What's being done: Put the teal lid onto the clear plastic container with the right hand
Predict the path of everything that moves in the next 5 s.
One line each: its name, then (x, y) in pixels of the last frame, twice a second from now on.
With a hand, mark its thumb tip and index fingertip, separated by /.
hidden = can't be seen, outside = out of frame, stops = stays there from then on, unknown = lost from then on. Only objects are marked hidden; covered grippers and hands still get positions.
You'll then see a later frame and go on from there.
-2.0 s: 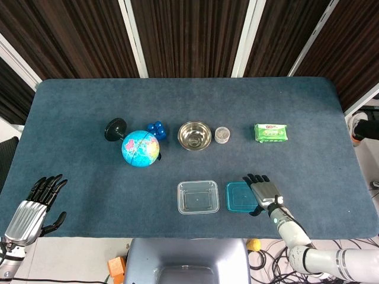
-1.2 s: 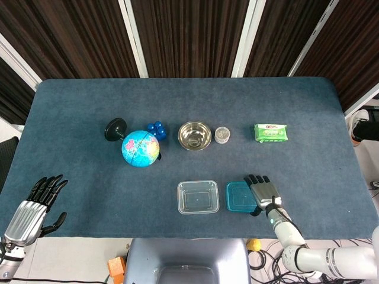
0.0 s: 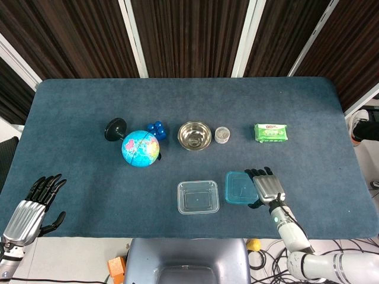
teal lid: (245, 188) (224, 189) (204, 196) (203, 195) (201, 196) stops
right robot hand: (249, 205)/(245, 171) (229, 208)/(224, 170) (210, 214)/(204, 177) (209, 213)/(203, 177) (207, 214)/(201, 178) (205, 213)/(199, 179) (205, 213)/(200, 178) (205, 213)/(201, 178) (207, 213)/(202, 177) (210, 213)/(203, 175) (206, 210)/(198, 180)

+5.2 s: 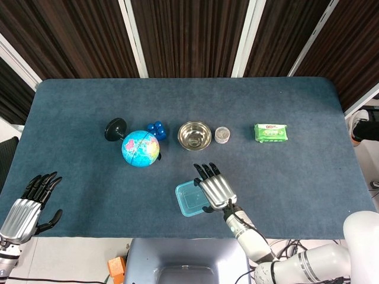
left robot hand: (61, 210)/(61, 177) (59, 209)/(59, 176) (58, 209)/(58, 176) (58, 208)/(57, 175) stops
right robot hand: (203, 208)/(195, 183) (194, 209)/(184, 184) (190, 209)/(181, 183) (189, 210)/(181, 184) (189, 210)/(181, 184) (189, 209)/(181, 184) (189, 209)/(181, 184) (189, 209)/(181, 184) (189, 209)/(181, 184) (191, 209)/(182, 184) (205, 203)/(196, 172)

